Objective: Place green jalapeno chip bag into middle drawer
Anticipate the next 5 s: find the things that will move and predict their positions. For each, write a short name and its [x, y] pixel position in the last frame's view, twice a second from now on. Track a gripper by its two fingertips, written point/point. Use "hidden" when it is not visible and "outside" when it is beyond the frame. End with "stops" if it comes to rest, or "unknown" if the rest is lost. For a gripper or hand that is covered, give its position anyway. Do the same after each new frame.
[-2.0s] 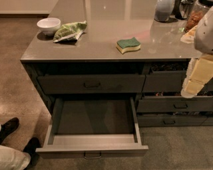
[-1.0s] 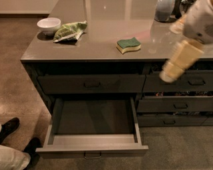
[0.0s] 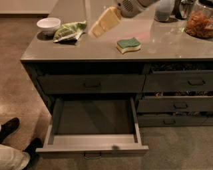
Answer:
robot gripper: [91, 35]/[104, 9] [78, 33]/[91, 9] [65, 32]/[78, 8] [57, 32]/[69, 10] [57, 36]/[68, 15] [65, 35]/[76, 18] [72, 35]/[82, 21] [67, 35]/[77, 22] [65, 37]/[75, 24] [66, 36]/[74, 25] [68, 33]/[73, 27]

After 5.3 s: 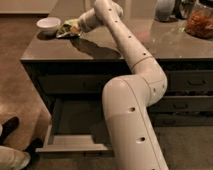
green jalapeno chip bag: [70, 29] [73, 27] [72, 28] [67, 32] [64, 40] [64, 41] [61, 39] [59, 53] [60, 75] [63, 99] [65, 117]
robot gripper: [70, 31]/[73, 28] [73, 29]/[75, 26] [74, 27]/[76, 24] [71, 29]/[73, 25] [69, 34]/[71, 30] [69, 35]/[70, 31] [68, 32]/[69, 28] [66, 46]/[67, 41] [65, 69]/[66, 65] [65, 94]/[66, 90] [66, 112]/[67, 108]

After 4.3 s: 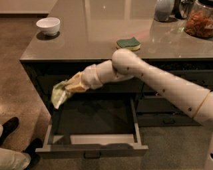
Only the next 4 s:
green jalapeno chip bag: [62, 93] [64, 111] [66, 123] [65, 127] [65, 129] [67, 126] [68, 125] [69, 124] [70, 123]
robot gripper: [65, 88]/[66, 84] [66, 106]/[67, 102] [67, 118]/[68, 115] [67, 124]/[69, 120] [68, 126]/[69, 122] [70, 123]/[71, 120] [73, 122]/[74, 117] [76, 121]/[78, 115] [78, 122]/[80, 116]

